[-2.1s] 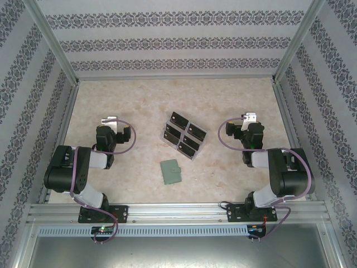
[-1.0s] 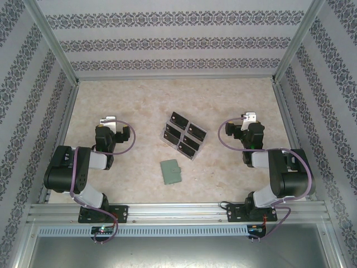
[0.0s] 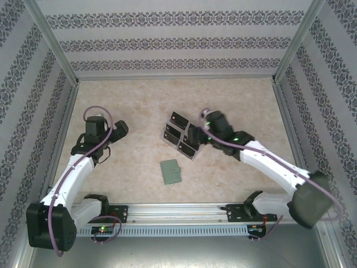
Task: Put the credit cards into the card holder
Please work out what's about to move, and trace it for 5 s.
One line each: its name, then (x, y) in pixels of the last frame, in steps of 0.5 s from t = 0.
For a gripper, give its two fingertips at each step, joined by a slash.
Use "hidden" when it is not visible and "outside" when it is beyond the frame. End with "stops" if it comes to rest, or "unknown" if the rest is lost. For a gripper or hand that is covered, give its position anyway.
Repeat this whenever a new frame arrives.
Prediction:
robot's left gripper: (106, 135)/(123, 126) (114, 146)/(130, 136) (114, 147)/(130, 137) (116, 148)/(131, 137) (117, 148)/(132, 138) (117, 149)/(132, 138) (118, 149)/(133, 138) (118, 149)/(133, 138) (118, 148)/(133, 137) (120, 146)/(135, 136) (135, 156)/(152, 149)
robot's right gripper: (191, 132)/(205, 131) (169, 169)/(180, 165) (171, 170)/(178, 167) (171, 170)/(178, 167) (169, 171)/(179, 167) (171, 170)/(176, 168) (169, 171)/(177, 168) (168, 170)/(177, 167) (170, 172)/(175, 170) (173, 171)/(173, 170) (172, 170)/(172, 170)

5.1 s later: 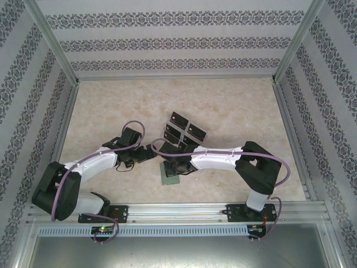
green card holder: (170, 173) (169, 173) (169, 173) (169, 173) (169, 173) (169, 173) (169, 172) (170, 172) (164, 170) stops
robot's left gripper: (137, 161)/(154, 154) (139, 162)/(157, 157) (142, 165)/(159, 161) (144, 166)/(159, 160) (144, 167)/(159, 163) (143, 168)/(160, 166) (143, 169)/(159, 167) (143, 167)/(161, 165) (136, 155)/(153, 148) (141, 160)/(157, 153) (145, 163)/(162, 156)
robot's right gripper: (171, 170)/(172, 170) (171, 169)/(171, 169) (171, 169)/(171, 169) (171, 169)/(171, 169) (171, 169)/(171, 169) (171, 169)/(171, 169) (174, 169)/(174, 169) (172, 166)/(173, 166) (168, 159)/(168, 159) stops

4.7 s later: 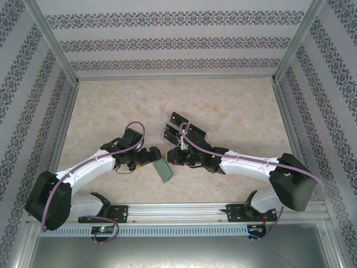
green card holder: (163, 169) (163, 169) (165, 168) (167, 167) (170, 168) (166, 167) (165, 168) (167, 169) (169, 168) stops
robot's left gripper: (142, 164)/(159, 157) (146, 162)/(163, 156) (147, 164)/(163, 159) (144, 162)/(160, 156) (140, 172)/(155, 166) (139, 162)/(155, 154) (134, 152)/(149, 142) (140, 159)/(156, 152) (139, 165)/(157, 161) (139, 162)/(156, 157) (145, 157)/(160, 150)
robot's right gripper: (167, 157)/(167, 157) (167, 157)/(167, 157) (170, 154)/(170, 154) (172, 153)/(173, 153) (181, 158)/(181, 158) (170, 153)/(170, 154) (173, 152)/(173, 152) (197, 163)/(197, 164) (194, 167)/(198, 169) (178, 161)/(186, 163) (177, 167)/(180, 168)

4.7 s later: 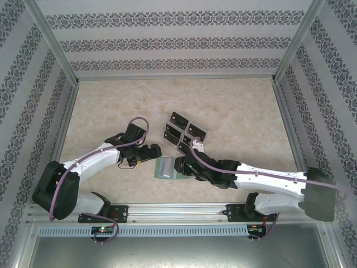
robot's left gripper: (141, 160)/(158, 155) (148, 157)/(162, 151) (153, 160)/(164, 155) (157, 160)/(164, 156) (161, 156)/(163, 155) (168, 156)/(168, 156) (168, 155)/(168, 155) (160, 159)/(160, 159) (144, 165)/(160, 161) (139, 159)/(158, 156) (137, 166)/(156, 163)
robot's right gripper: (176, 163)/(183, 164) (182, 170)/(184, 170) (181, 169)/(183, 169) (180, 168)/(182, 168) (180, 168)/(182, 168) (180, 168)/(182, 168) (179, 167)/(183, 169) (191, 166)/(198, 168) (181, 164)/(188, 165) (180, 166)/(187, 167) (178, 165)/(185, 166)

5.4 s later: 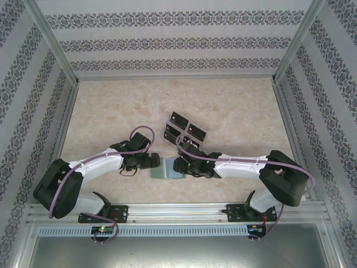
robot's left gripper: (137, 166)/(156, 163) (137, 166)/(156, 163) (137, 166)/(156, 163) (137, 167)/(155, 164) (137, 167)/(155, 164) (137, 166)/(154, 161) (126, 166)/(142, 156) (129, 163)/(145, 155) (140, 162)/(158, 159) stops
robot's right gripper: (176, 166)/(183, 167) (174, 168)/(181, 168) (174, 167)/(181, 167) (170, 167)/(177, 168) (167, 167)/(174, 168) (162, 165)/(169, 165) (152, 165)/(160, 165) (156, 154)/(164, 155) (200, 130)/(213, 133) (197, 131)/(211, 132) (194, 133)/(207, 134)

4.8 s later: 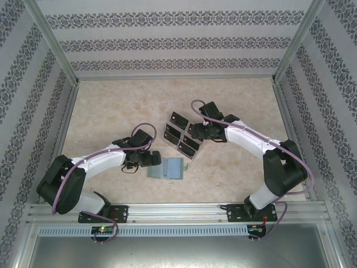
clear stand with black cards: (184, 136) (192, 132) (200, 129) (203, 128) (203, 128) (204, 124) (206, 118) stops
robot's right gripper: (195, 133)/(209, 133) (195, 131)/(208, 131) (215, 125)/(228, 127) (210, 120)/(223, 122) (190, 141)/(200, 140) (175, 136)/(185, 136) (174, 116)/(184, 116) (194, 122)/(203, 121) (205, 131)/(212, 130) (206, 130)/(212, 127) (205, 128)/(211, 126)

